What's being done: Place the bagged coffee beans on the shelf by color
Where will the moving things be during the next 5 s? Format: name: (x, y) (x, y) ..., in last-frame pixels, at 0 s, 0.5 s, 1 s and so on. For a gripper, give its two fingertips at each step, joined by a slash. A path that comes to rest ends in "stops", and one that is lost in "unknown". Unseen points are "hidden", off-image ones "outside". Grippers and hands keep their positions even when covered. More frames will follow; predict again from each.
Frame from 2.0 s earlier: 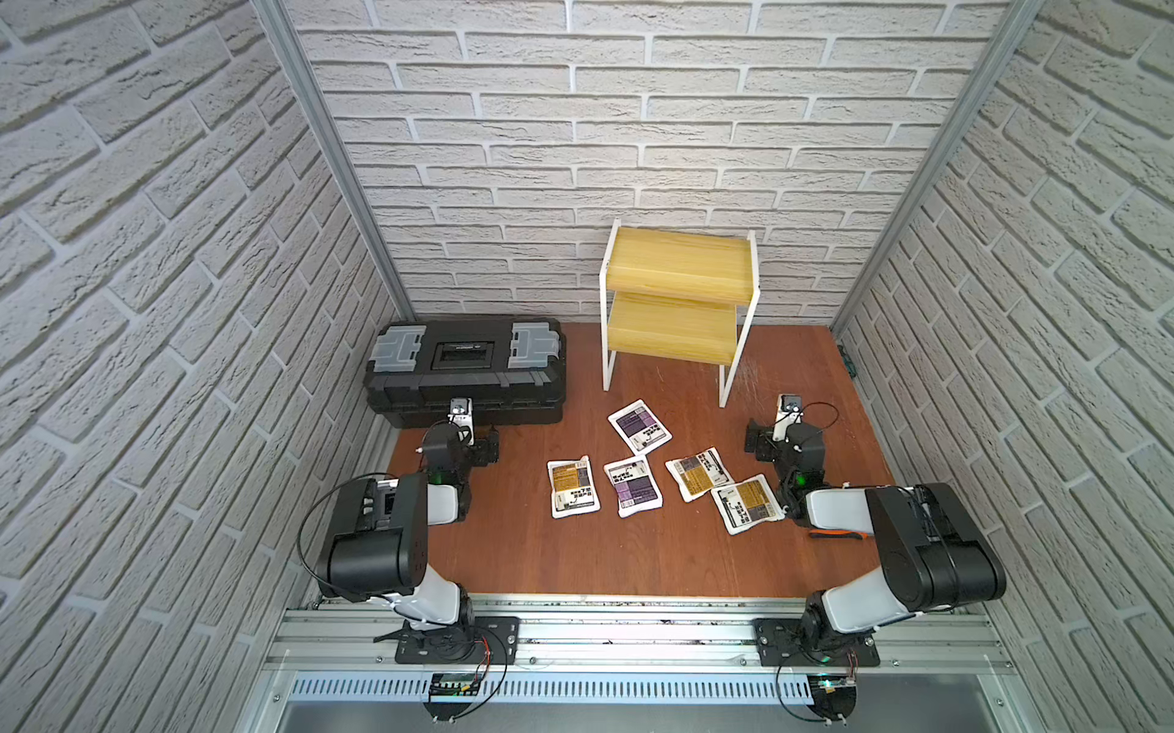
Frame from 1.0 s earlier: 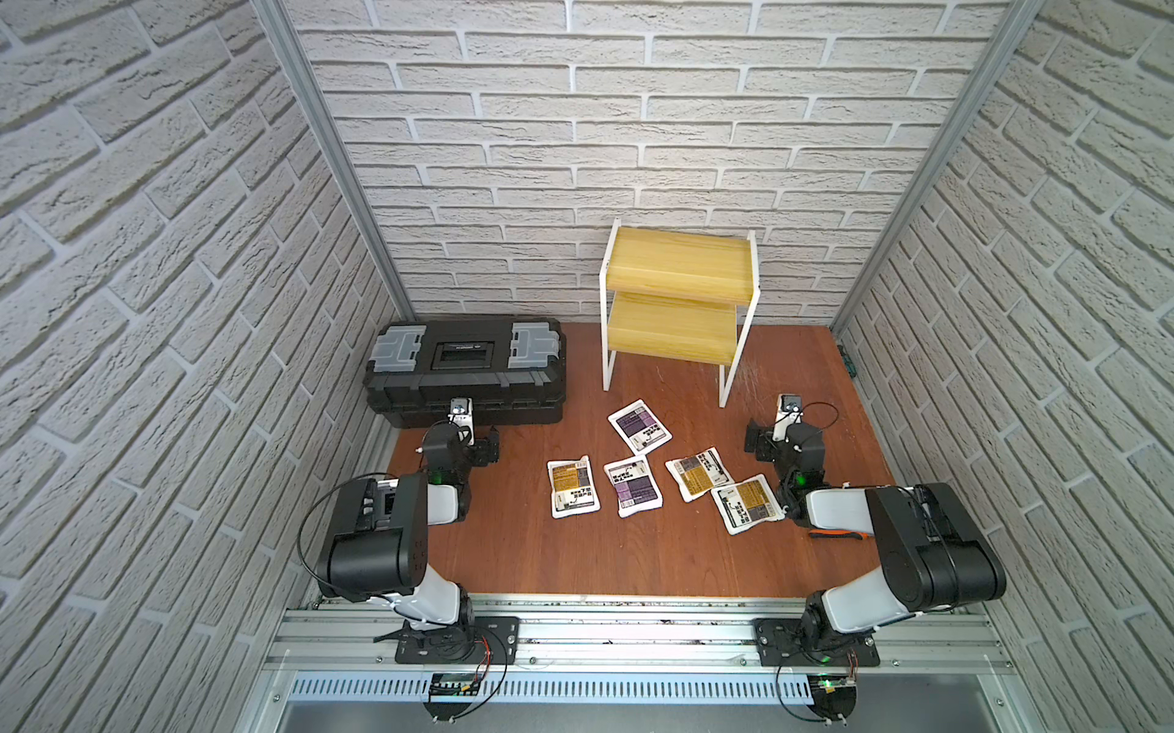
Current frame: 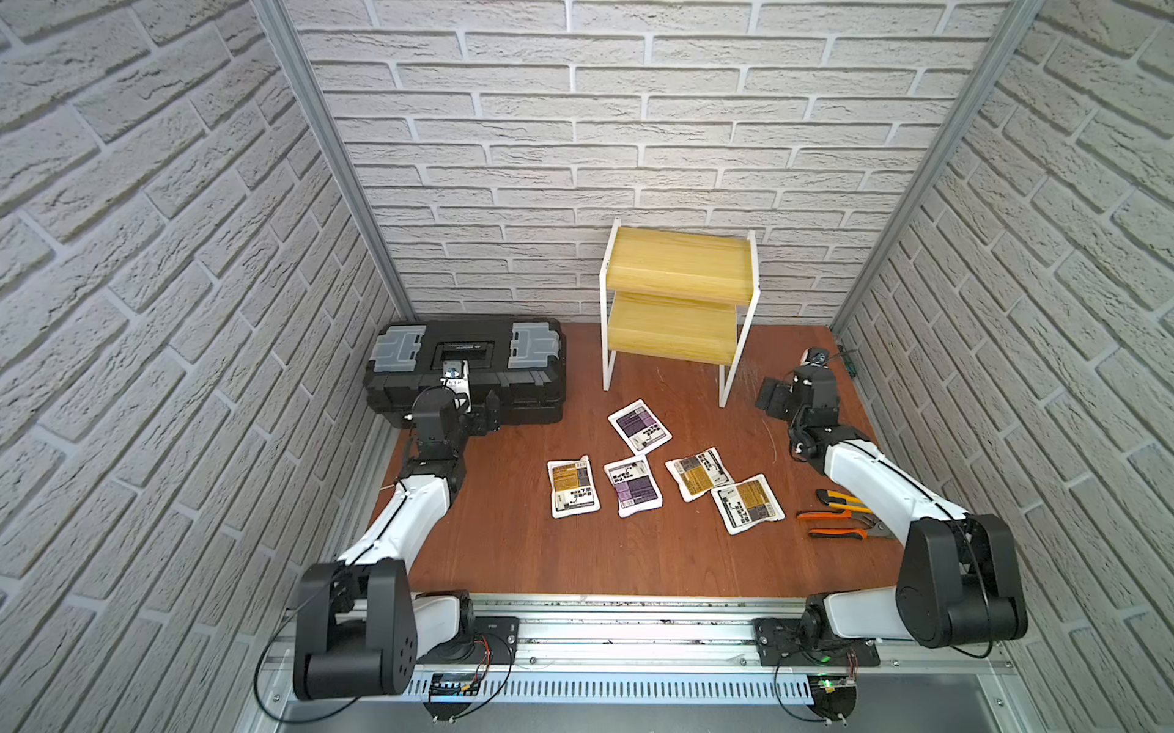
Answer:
robot's left gripper: (447, 394)/(493, 395) (493, 431)/(540, 434) (548, 349)/(595, 358) (573, 255)/(607, 256) (610, 286)/(639, 283) (624, 313)/(657, 312) (544, 320)/(589, 319) (599, 409)/(642, 425) (613, 417)/(654, 435) (623, 423)/(663, 443) (668, 434)/(704, 462)
robot's right gripper: (767, 385)/(812, 397) (747, 441)/(787, 460) (733, 434)/(769, 454) (732, 420)/(768, 442) (733, 412)/(768, 434) (733, 416)/(768, 438) (741, 475)/(777, 505) (741, 522)/(777, 556) (728, 480)/(762, 509) (713, 449)/(743, 475) (742, 483)/(773, 516)

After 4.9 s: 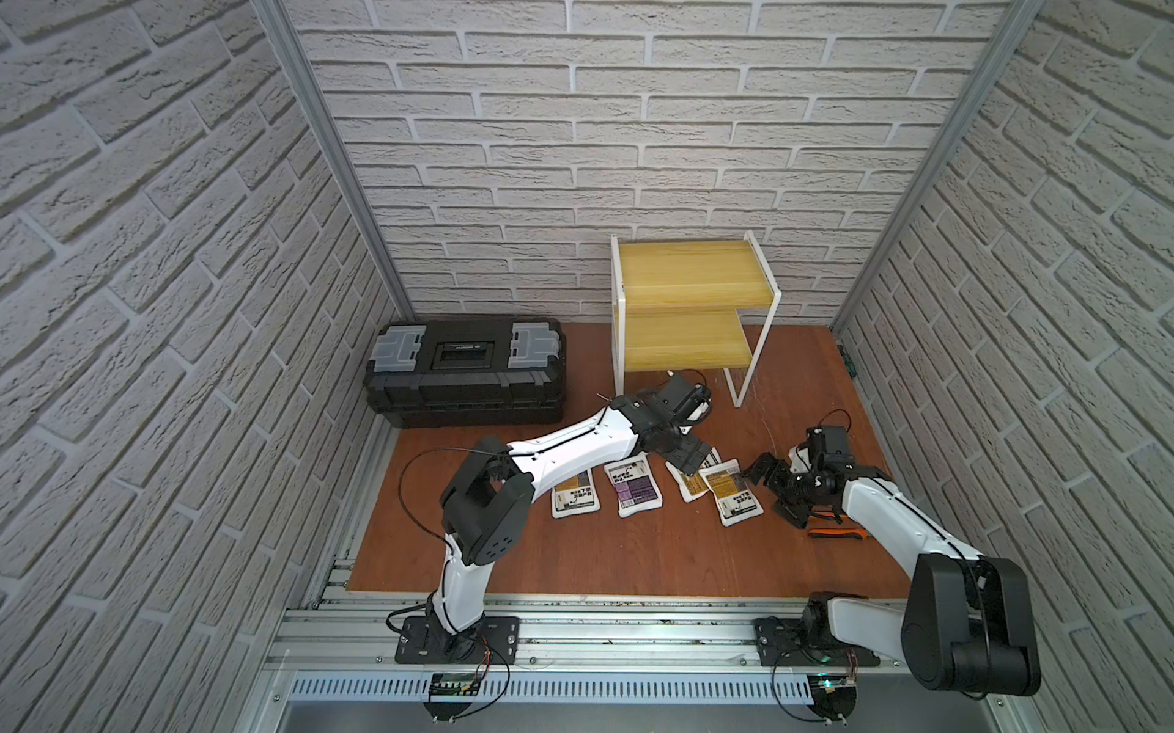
yellow-label coffee bag: (732, 493) (732, 493) (730, 493) (730, 491) (730, 491) (730, 491) (730, 489) (728, 460) (708, 395) (688, 331) (668, 266)
robot's left gripper: (663, 431)/(700, 458) (676, 445)/(709, 476) (672, 452)/(701, 484) (671, 453)/(700, 485) (671, 454)/(700, 486) (672, 455)/(701, 487) (672, 443)/(704, 475) (647, 372)/(691, 398) (573, 311)/(624, 318) (527, 273)/(574, 263) (533, 289)/(577, 278)
robot's right gripper: (739, 477)/(770, 507) (743, 481)/(769, 515) (736, 478)/(759, 510) (742, 483)/(767, 515) (737, 478)/(752, 507) (740, 499)/(746, 511) (747, 501)/(748, 503) (748, 475)/(749, 477) (746, 399)/(747, 401) (727, 286)/(727, 289) (681, 278)/(683, 281)

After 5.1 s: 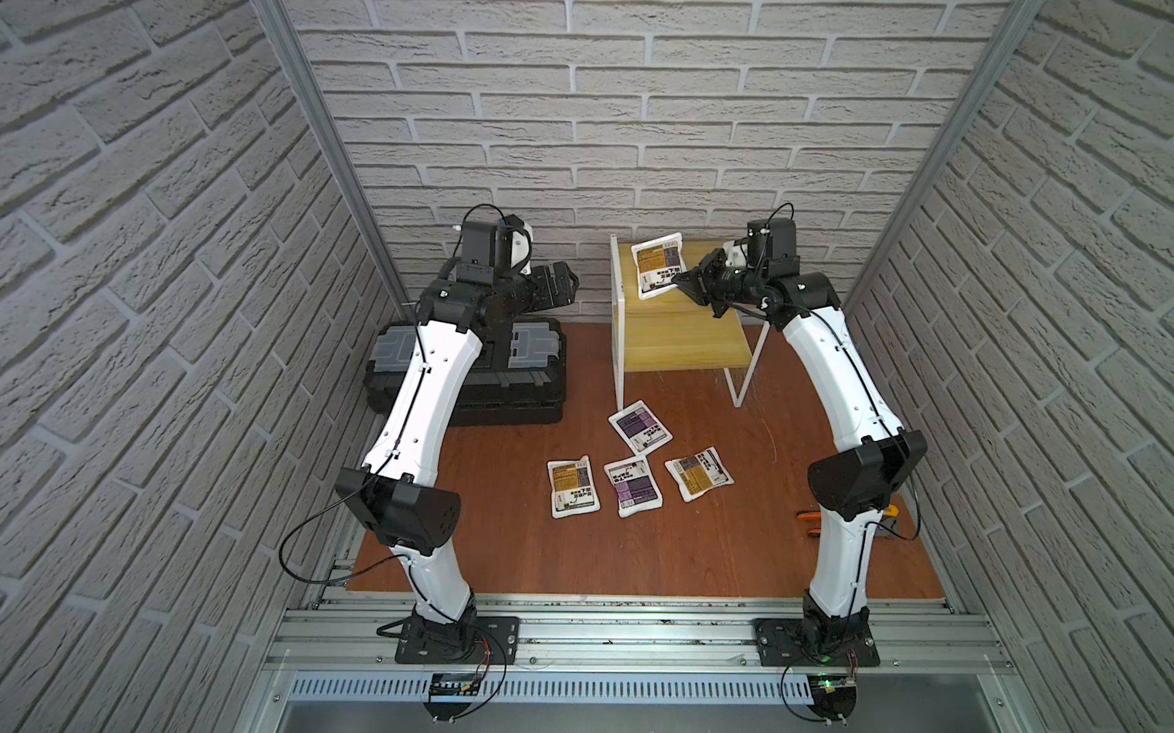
robot's left gripper: (534, 292)/(577, 282) (535, 301)/(578, 291) (537, 303)/(580, 293) (539, 306)/(582, 297) (543, 313)/(586, 304) (548, 314)/(590, 306) (548, 316)/(590, 308) (547, 317)/(590, 309) (544, 315)/(588, 309) (545, 373)/(592, 378) (588, 418)/(632, 437)
robot's right gripper: (675, 279)/(676, 281) (658, 269)/(665, 287) (662, 260)/(676, 286) (671, 260)/(690, 282) (657, 252)/(674, 272) (652, 251)/(668, 270) (648, 251)/(665, 269) (649, 255)/(666, 273) (661, 261)/(680, 281) (711, 360)/(733, 377) (714, 495)/(742, 519)

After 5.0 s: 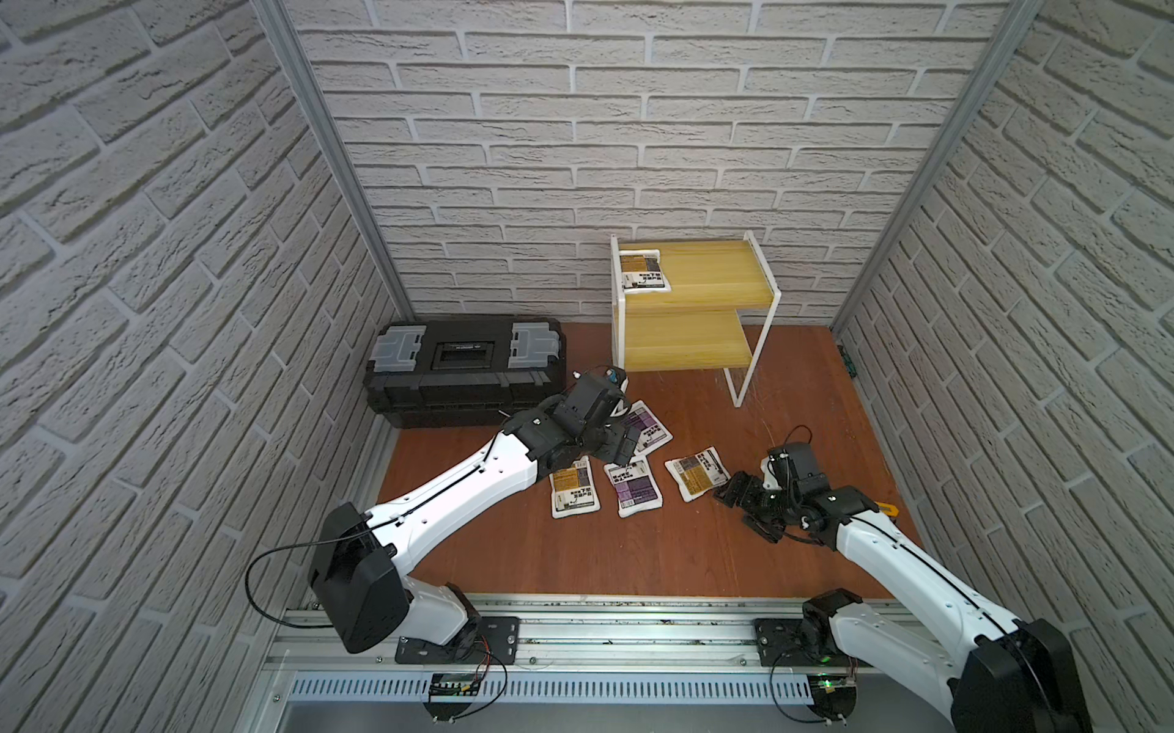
yellow-label coffee bag: (699, 475) (697, 474) (689, 468) (688, 467) (688, 467) (688, 467) (688, 467) (691, 470) (703, 471) (717, 418) (723, 330)
robot's left gripper: (588, 418)/(632, 437) (600, 425)/(641, 444) (607, 432)/(647, 453) (627, 432)/(665, 455) (640, 435)/(677, 457) (639, 445)/(674, 468) (638, 447)/(673, 470) (639, 447)/(674, 471) (645, 420)/(686, 441) (619, 374)/(668, 392) (559, 305)/(607, 305)
robot's right gripper: (714, 495)/(742, 519) (703, 479)/(731, 502) (687, 438)/(711, 459) (698, 454)/(723, 475) (701, 480)/(722, 504) (694, 472)/(712, 495) (688, 466)/(700, 484) (696, 482)/(698, 486) (709, 481)/(711, 484) (728, 431)/(730, 433) (734, 346)/(736, 349)

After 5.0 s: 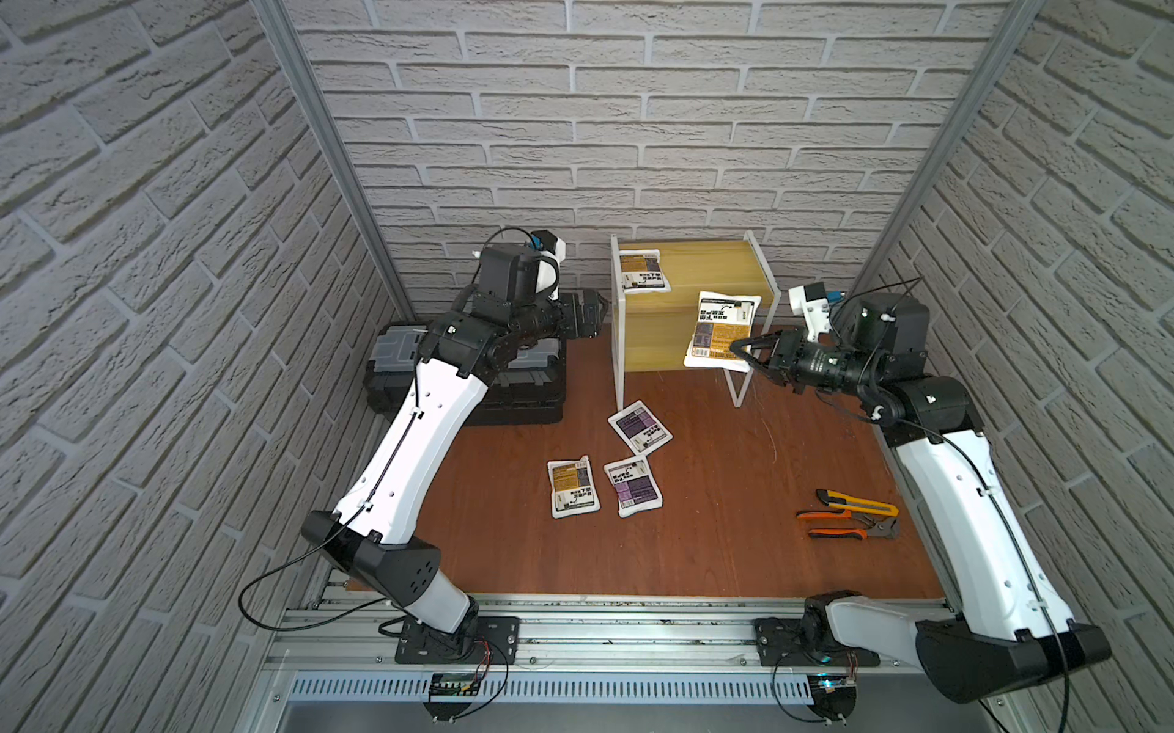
yellow-label coffee bag: (723, 330) (712, 276) (705, 265) (692, 272) stops
robot's left gripper: (559, 305)/(607, 305) (562, 300)/(607, 298) (571, 306)/(615, 305) (577, 310)/(621, 310) (581, 317)/(625, 317) (582, 320)/(626, 320) (580, 324)/(624, 324) (579, 324)/(623, 324) (578, 324)/(622, 325) (577, 326)/(621, 328) (550, 369)/(597, 370)
robot's right gripper: (734, 346)/(736, 349) (726, 283)/(727, 286) (715, 273)/(719, 277) (705, 279)/(709, 284) (707, 264)/(722, 281) (721, 260)/(742, 276) (689, 279)/(711, 293) (682, 286)/(703, 301) (678, 279)/(699, 294) (675, 275)/(696, 290) (686, 302)/(707, 316)

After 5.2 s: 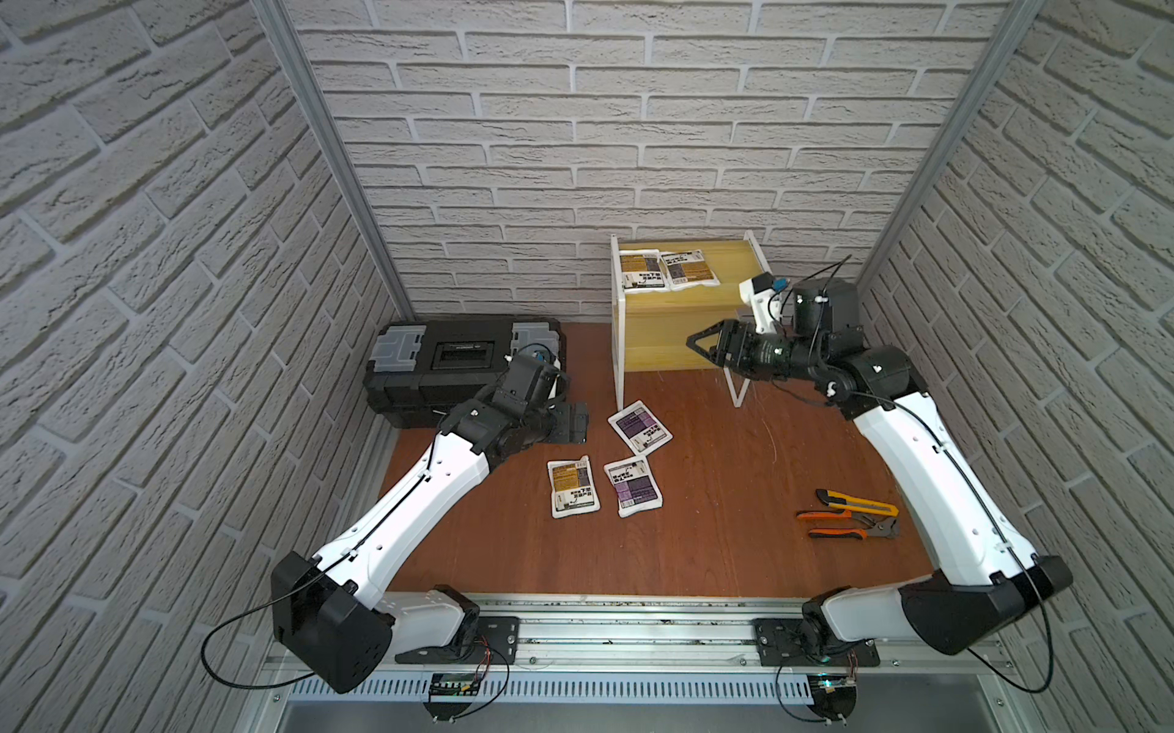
yellow-label coffee bag: (572, 486) (572, 486) (572, 486) (573, 486) (575, 486) (579, 486) (583, 483) (600, 465) (658, 407) (735, 324) (765, 288)
robot's left gripper: (538, 417)/(585, 418) (510, 469)/(557, 465) (511, 475)/(555, 470) (512, 480)/(554, 476) (512, 482)/(555, 478) (512, 484)/(554, 479) (506, 474)/(551, 467) (507, 441)/(555, 433) (543, 370)/(591, 369) (582, 347)/(629, 350) (583, 337)/(630, 338)
robot's right gripper: (688, 341)/(710, 351) (623, 474)/(647, 475) (581, 511)/(606, 508) (576, 511)/(601, 509) (571, 504)/(592, 505) (581, 504)/(586, 504) (586, 501)/(588, 501) (603, 491)/(604, 491) (664, 434)/(666, 434) (737, 347)/(739, 347) (761, 302)/(763, 303)

